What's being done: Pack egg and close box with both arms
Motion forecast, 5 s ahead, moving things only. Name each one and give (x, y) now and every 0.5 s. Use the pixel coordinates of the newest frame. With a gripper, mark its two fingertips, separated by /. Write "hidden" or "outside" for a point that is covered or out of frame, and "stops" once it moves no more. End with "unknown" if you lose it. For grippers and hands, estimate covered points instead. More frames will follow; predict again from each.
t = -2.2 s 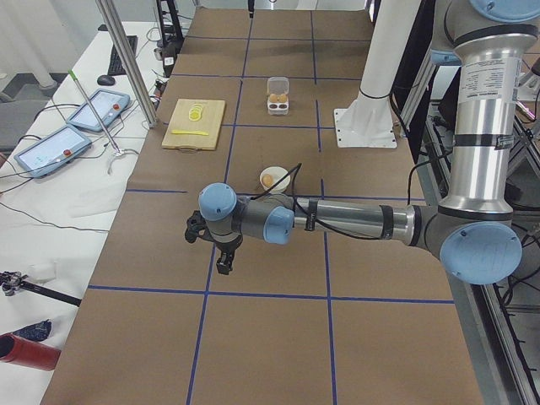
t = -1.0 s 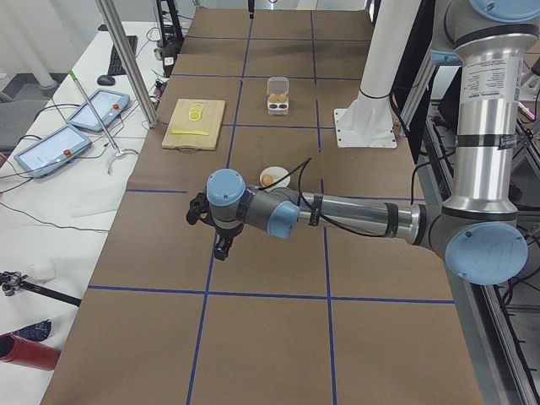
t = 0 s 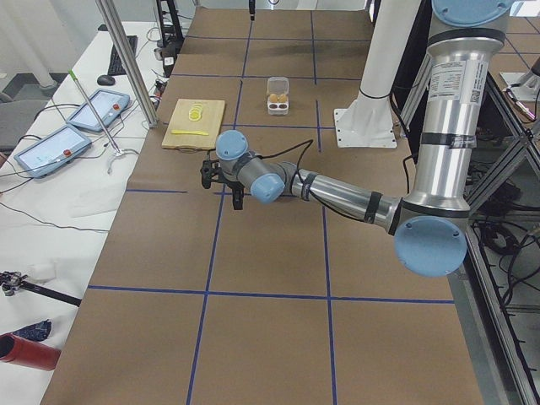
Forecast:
robot's left gripper: (240, 205)/(240, 182) (254, 179)/(245, 160) (270, 171)/(254, 158) (278, 175)/(260, 167) (279, 178)/(264, 171) (279, 178)/(266, 173) (281, 181)/(269, 176) (281, 182)/(269, 177) stops

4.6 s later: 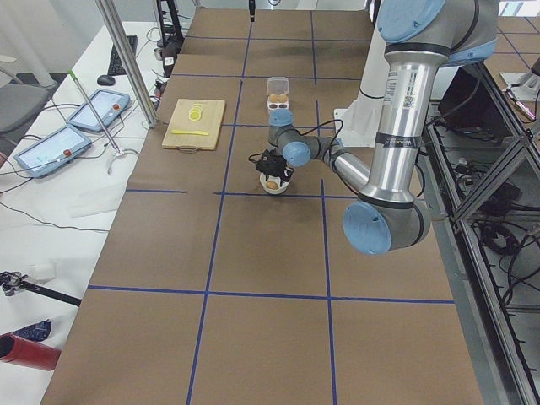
brown egg: (272, 184) (272, 184) (272, 185) (272, 184) (273, 184) (272, 174) (269, 157) (266, 141) (270, 126) (274, 112) (278, 98)
robot's left gripper: (281, 186)/(268, 181) (281, 187)/(267, 181) (282, 188)/(266, 182) (282, 189)/(266, 182) (282, 190)/(266, 183) (281, 188)/(268, 183) (279, 170)/(266, 165) (273, 145)/(261, 138) (278, 123)/(268, 114) (285, 108)/(279, 98) (291, 106)/(287, 96)

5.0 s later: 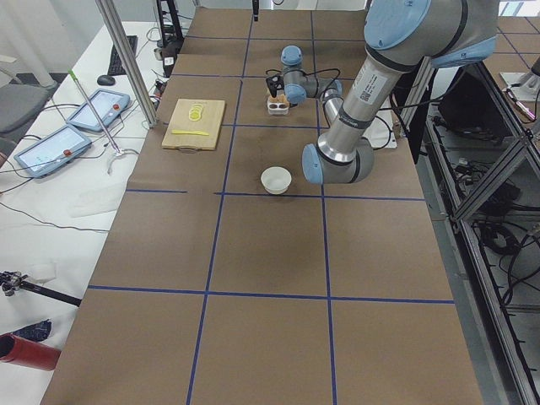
robot's left gripper: (291, 106)/(287, 96) (290, 103)/(287, 93) (286, 105)/(283, 94) (285, 104)/(282, 93) (284, 104)/(282, 93) (284, 104)/(281, 93) (284, 105)/(281, 89) (282, 103)/(278, 86) (267, 110)/(265, 93) (240, 133)/(243, 116) (214, 169)/(224, 152)
robot's right gripper: (257, 22)/(256, 16) (257, 22)/(256, 16) (257, 22)/(257, 16) (257, 22)/(257, 16) (257, 22)/(257, 16) (257, 22)/(257, 16) (257, 22)/(257, 16) (256, 24)/(256, 17) (255, 35)/(255, 29) (257, 54)/(259, 48) (268, 66)/(269, 64)

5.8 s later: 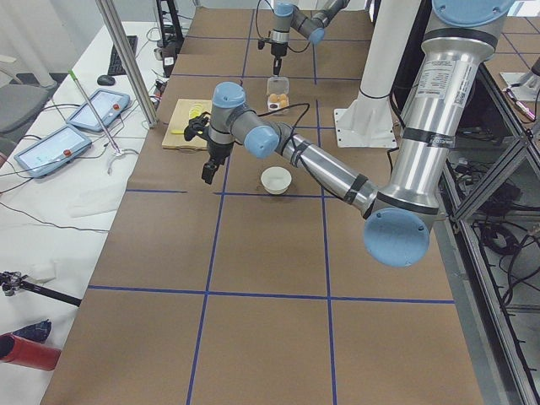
robot's left gripper: (208, 183)/(221, 165) (208, 182)/(220, 165) (203, 187)/(217, 170) (194, 210)/(212, 191) (183, 237)/(202, 215) (189, 260)/(208, 235) (213, 287)/(225, 259) (223, 278)/(231, 248) (237, 276)/(243, 247) (234, 275)/(243, 248) (217, 267)/(229, 240)
robot's right gripper: (276, 82)/(276, 82) (279, 91)/(279, 91) (268, 78)/(268, 78) (257, 56)/(257, 56) (257, 29)/(257, 28) (262, 12)/(262, 7) stops

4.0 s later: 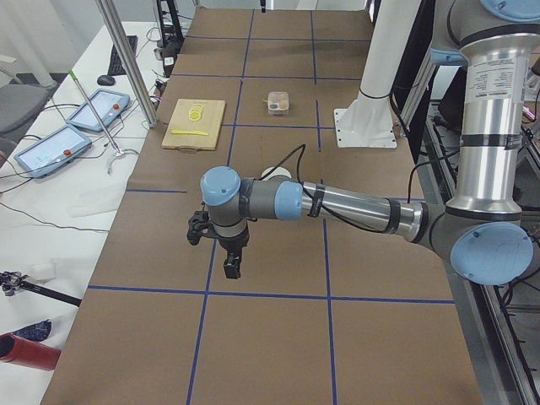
robot's left gripper: (237, 276)/(244, 247) (234, 275)/(243, 247) (217, 267)/(228, 240) (217, 267)/(228, 241) (212, 263)/(224, 237) (209, 262)/(222, 236) (207, 262)/(220, 236) (206, 260)/(219, 234) stops

